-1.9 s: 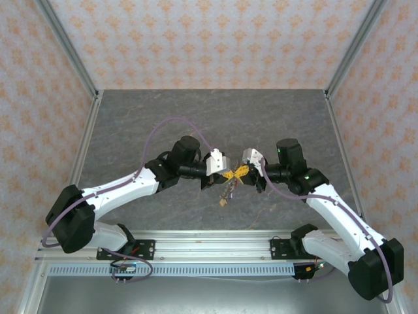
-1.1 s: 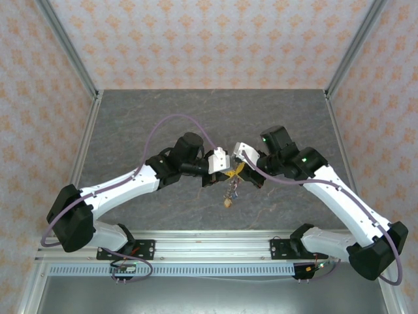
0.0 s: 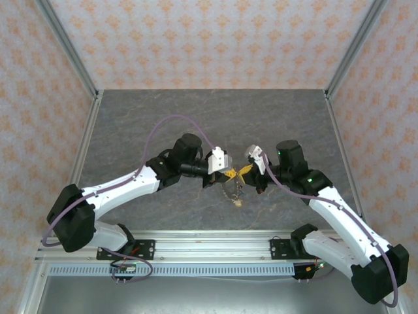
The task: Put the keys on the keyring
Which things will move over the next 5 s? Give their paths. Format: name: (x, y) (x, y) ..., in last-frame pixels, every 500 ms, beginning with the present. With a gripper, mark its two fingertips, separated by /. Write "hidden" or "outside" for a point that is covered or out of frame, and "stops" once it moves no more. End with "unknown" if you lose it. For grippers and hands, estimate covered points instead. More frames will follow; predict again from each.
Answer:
key with red tag: (238, 179) (236, 180) (235, 179) (238, 176) (238, 177) (238, 177) (234, 178) (231, 181) stops
robot's left gripper: (235, 175)/(235, 175) (235, 173)/(235, 173) (233, 172)/(233, 172) (233, 172)/(233, 172) (231, 171)/(231, 171) (230, 172)/(230, 172) (227, 174)/(227, 174) (227, 175)/(227, 175) (227, 178)/(227, 178) stops
robot's right gripper: (240, 174)/(240, 174) (239, 173)/(239, 173) (237, 174)/(237, 174) (242, 171)/(242, 171) (242, 171)/(242, 171) (242, 171)/(242, 171) (242, 172)/(245, 171) (239, 173)/(244, 171) (235, 179)/(239, 173) (232, 183)/(235, 176) (230, 186)/(232, 180)

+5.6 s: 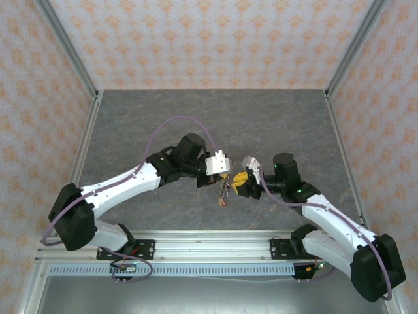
large metal keyring disc with tagged keys: (225, 179) (208, 175) (198, 172) (203, 181) (215, 185) (217, 187) stops
key with red tag: (228, 182) (210, 176) (201, 174) (215, 172) (232, 186) (238, 188) stops
robot's left gripper: (226, 174)/(226, 174) (210, 170)/(210, 170) (195, 168)/(195, 168) (212, 171)/(212, 171) (229, 179)/(229, 179) (234, 181)/(234, 184) (224, 167)/(225, 171) (177, 142)/(190, 151) (128, 137)/(153, 138) (132, 140)/(156, 142) (134, 147)/(156, 149)
robot's right gripper: (232, 185)/(234, 180) (238, 178)/(243, 171) (241, 176)/(246, 170) (243, 174)/(248, 169) (249, 169)/(255, 165) (256, 164)/(263, 161) (277, 151)/(286, 150) (285, 144)/(307, 147) (292, 149)/(316, 155) (281, 147)/(303, 152) (288, 142)/(309, 150)

